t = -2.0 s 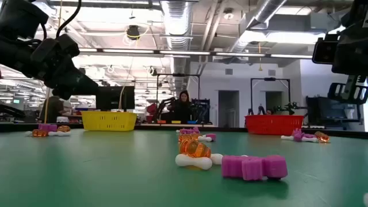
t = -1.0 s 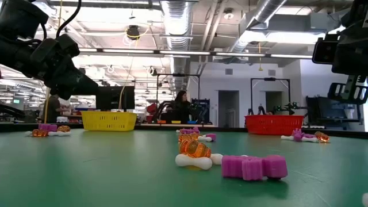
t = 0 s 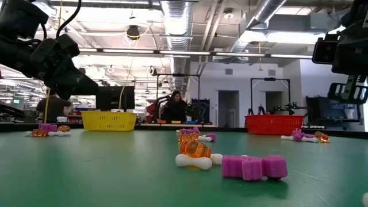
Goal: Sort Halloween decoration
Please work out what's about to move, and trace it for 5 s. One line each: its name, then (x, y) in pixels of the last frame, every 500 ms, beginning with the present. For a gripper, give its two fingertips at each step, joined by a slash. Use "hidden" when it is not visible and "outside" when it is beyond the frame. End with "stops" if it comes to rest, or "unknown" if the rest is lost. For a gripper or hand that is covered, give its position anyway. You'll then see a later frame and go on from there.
robot's left gripper: (98, 93)/(96, 87) (100, 91)/(100, 84) (109, 57)/(106, 48) (127, 58)/(125, 53) (136, 71)/(133, 68) (136, 72)/(134, 69) (136, 74)/(134, 70) stops
robot's right gripper: (337, 51)/(336, 57) (333, 52)/(331, 59) (273, 54)/(272, 58) (241, 36)/(240, 39) (260, 77)/(259, 79) (297, 92)/(297, 95) (311, 117)/(312, 117) (324, 135)/(326, 132) (324, 143)/(325, 139) (329, 141)/(329, 139) (298, 102)/(298, 103)

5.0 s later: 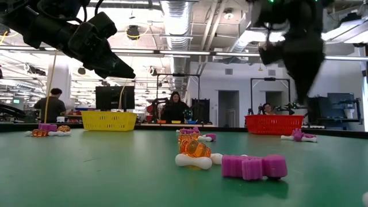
purple candy toy: (48, 128) (48, 128) (48, 128) (48, 128) (48, 128) (48, 128) (48, 128) (51, 127) (56, 124) (96, 95) (114, 97)
orange translucent pumpkin: (40, 133) (40, 133) (40, 133) (40, 133) (40, 133) (40, 133) (40, 133) (28, 133) (18, 133) stops
robot's left gripper: (135, 76)/(133, 72) (135, 76)/(133, 72) (135, 76)/(133, 72) (135, 76)/(133, 72) (121, 92)/(119, 89) (75, 109)/(75, 108) (51, 123)/(48, 124) (50, 129)/(46, 130) (51, 125)/(51, 125) (95, 98)/(95, 98) (114, 98)/(114, 98)
robot's right gripper: (298, 102)/(298, 103) (261, 93)/(264, 93) (267, 111)/(273, 111) (260, 99)/(268, 100) (213, 74)/(220, 77) (215, 61)/(220, 62) (218, 76)/(223, 75) (218, 76)/(223, 76) (218, 76)/(223, 76) (218, 76)/(222, 76) (213, 71)/(218, 72)

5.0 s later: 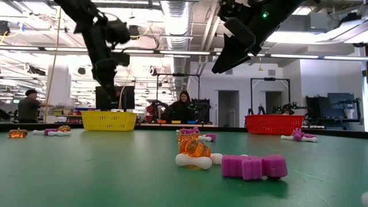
white toy bone: (202, 136) (202, 136) (202, 136) (202, 136) (202, 136) (195, 136) (157, 136) (135, 135) stops
robot's left gripper: (114, 98)/(114, 98) (110, 105)/(112, 106) (122, 87)/(123, 82) (138, 55)/(130, 50) (138, 66)/(130, 64) (138, 66)/(131, 63) (139, 66)/(132, 63) (137, 66)/(130, 63) (121, 54)/(117, 52) (112, 61)/(113, 62) (109, 62)/(111, 63)
robot's right gripper: (213, 71)/(218, 72) (214, 72)/(219, 72) (214, 72)/(219, 72) (207, 66)/(211, 69) (190, 85)/(189, 89) (199, 117)/(199, 116) (200, 140)/(199, 137) (205, 139)/(205, 139) (180, 95)/(180, 95) (73, 23)/(74, 23) outside

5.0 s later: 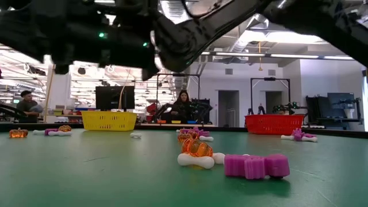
robot's left gripper: (109, 62)/(111, 63) (109, 62)/(111, 63) (109, 62)/(111, 64) (109, 63)/(111, 64) (111, 68)/(112, 68) (119, 77)/(120, 79) (129, 80)/(128, 81) stops
robot's right gripper: outside outside (31, 0)/(27, 14) (216, 61)/(211, 72) (276, 101)/(275, 104) (335, 87)/(335, 95) outside outside outside (350, 144)/(357, 146) (296, 120)/(303, 121)

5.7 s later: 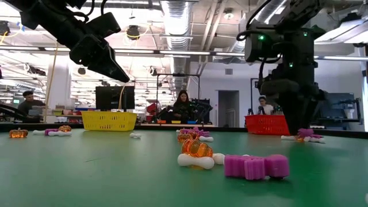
orange translucent pumpkin: (301, 137) (301, 137) (301, 137) (300, 137) (300, 136) (282, 134) (255, 131) (238, 132) stops
white toy bone: (315, 140) (316, 140) (316, 140) (318, 140) (321, 140) (324, 140) stops
robot's right gripper: (294, 136)/(302, 136) (293, 136)/(301, 135) (293, 133)/(302, 133) (298, 139)/(307, 138) (301, 142)/(308, 140) (289, 125)/(292, 124) (259, 99)/(259, 99) (237, 98)/(238, 99) (230, 122)/(236, 122) (233, 127)/(239, 125) (236, 139)/(242, 136)

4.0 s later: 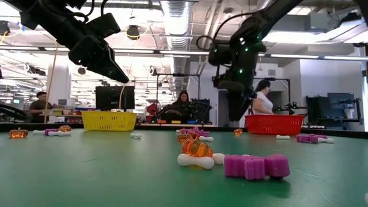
orange translucent pumpkin: (238, 132) (238, 132) (238, 132) (236, 127) (239, 113) (256, 98) hidden hidden hidden hidden hidden
robot's left gripper: (129, 80)/(127, 81) (129, 81)/(127, 82) (129, 81)/(127, 81) (129, 81)/(127, 82) (128, 82)/(126, 83) (127, 82)/(126, 83) (127, 82)/(126, 83) (127, 83)/(126, 83) (137, 103)/(131, 103) (145, 125)/(138, 125) (138, 131)/(132, 131)
robot's right gripper: (230, 122)/(236, 122) (233, 127)/(239, 125) (236, 139)/(242, 136) (238, 132)/(239, 131) (239, 106)/(240, 106) (263, 103)/(265, 102) (267, 106)/(273, 104) (241, 85)/(247, 85) (220, 65)/(221, 67) (229, 78)/(229, 78) (229, 78)/(230, 78)

